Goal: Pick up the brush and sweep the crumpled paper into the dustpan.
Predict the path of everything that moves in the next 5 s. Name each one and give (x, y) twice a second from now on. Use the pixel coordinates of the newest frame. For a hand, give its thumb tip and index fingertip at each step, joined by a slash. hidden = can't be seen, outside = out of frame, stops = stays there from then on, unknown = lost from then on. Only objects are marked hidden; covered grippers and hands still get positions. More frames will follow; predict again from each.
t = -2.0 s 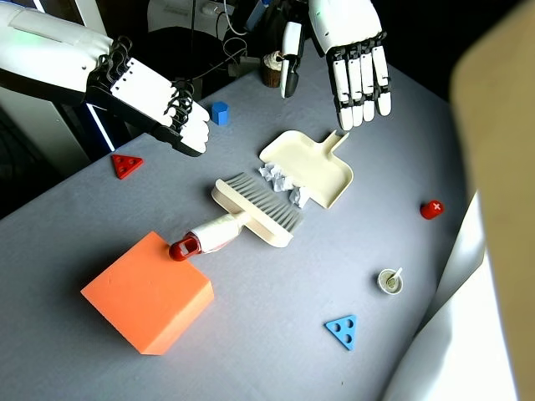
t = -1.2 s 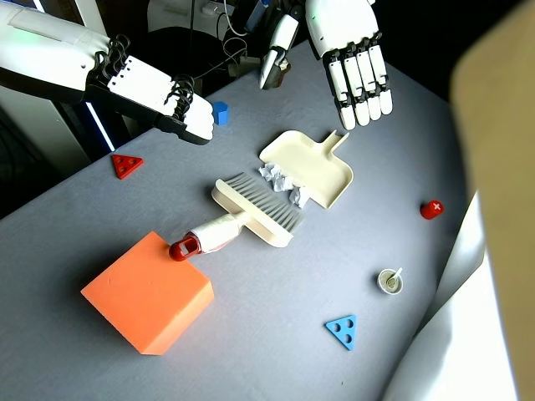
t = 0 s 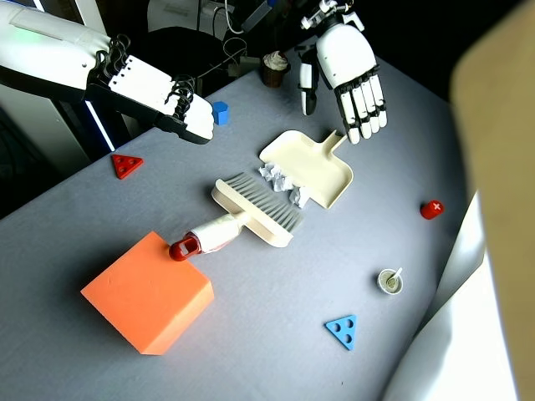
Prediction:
cream dustpan: (308, 166) (308, 166) (308, 166) (308, 166) (303, 161) (307, 163) (317, 166) (320, 168) (321, 171) stops
left robot hand: (142, 115)/(208, 108) (142, 115)/(208, 108) (142, 115)/(208, 107) (142, 115)/(207, 107) (142, 126)/(210, 121) (147, 159)/(218, 157) (144, 184)/(211, 182) (168, 209)/(229, 197) (183, 219)/(246, 204) (194, 225)/(261, 209) (204, 231)/(273, 217)
right robot hand: (307, 114)/(354, 142) (312, 126)/(350, 155) (310, 131)/(348, 160) (319, 139)/(345, 159) (329, 139)/(344, 152) (333, 139)/(348, 153) (343, 138)/(360, 152) (347, 139)/(365, 152) (347, 140)/(365, 154) stops

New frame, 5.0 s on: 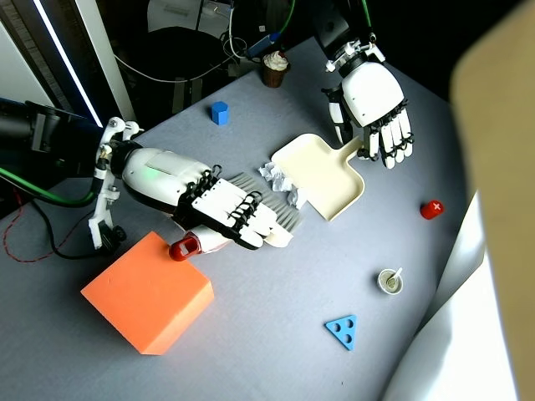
cream brush with red handle tip: (242, 217) (242, 217) (243, 217) (240, 217) (233, 208) (224, 191) (234, 174) (247, 181) (267, 178) (281, 172) (290, 171)
cream dustpan: (319, 174) (318, 175) (319, 175) (320, 175) (320, 177) (319, 177) (317, 176) (316, 174) (314, 176) (312, 180) (310, 182)
left robot hand: (204, 231)/(273, 217) (212, 236)/(283, 223) (222, 250)/(289, 236) (225, 256)/(265, 232) (221, 253)/(257, 225) (216, 241)/(260, 215) (224, 223)/(268, 201) (236, 227)/(278, 209) (259, 223)/(299, 206) (277, 215)/(314, 196) (287, 215)/(324, 196)
right robot hand: (345, 144)/(364, 156) (344, 145)/(363, 157) (345, 145)/(364, 157) (345, 145)/(364, 157) (345, 145)/(364, 157) (343, 145)/(362, 157) (341, 145)/(359, 156) (340, 143)/(358, 156) (339, 145)/(357, 157) (338, 149)/(356, 161) (338, 150)/(355, 163)

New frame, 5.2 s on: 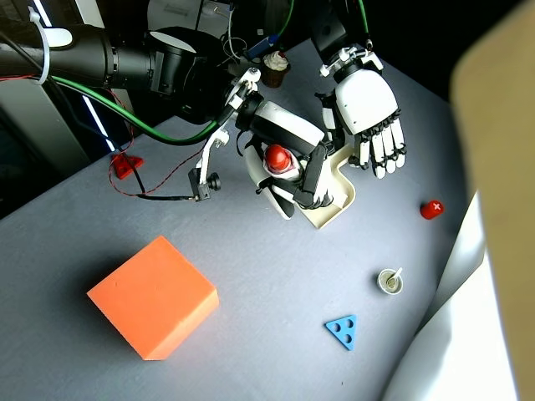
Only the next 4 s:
cream brush with red handle tip: (292, 172) (278, 183) (284, 181) (295, 177) (294, 178) (271, 186) (237, 181) (219, 167) (199, 175)
left robot hand: (288, 217)/(326, 198) (269, 231)/(310, 214) (275, 226)/(316, 210) (286, 218)/(326, 202) (287, 219)/(327, 203) (258, 232)/(302, 216) (220, 229)/(266, 211) (206, 213)/(253, 194) (182, 214)/(239, 196)
right robot hand: (338, 150)/(354, 163) (337, 151)/(354, 163) (338, 152)/(355, 164) (339, 152)/(357, 165) (339, 152)/(356, 165) (339, 153)/(356, 166) (340, 152)/(357, 165) (340, 153)/(369, 176) (332, 152)/(380, 184)

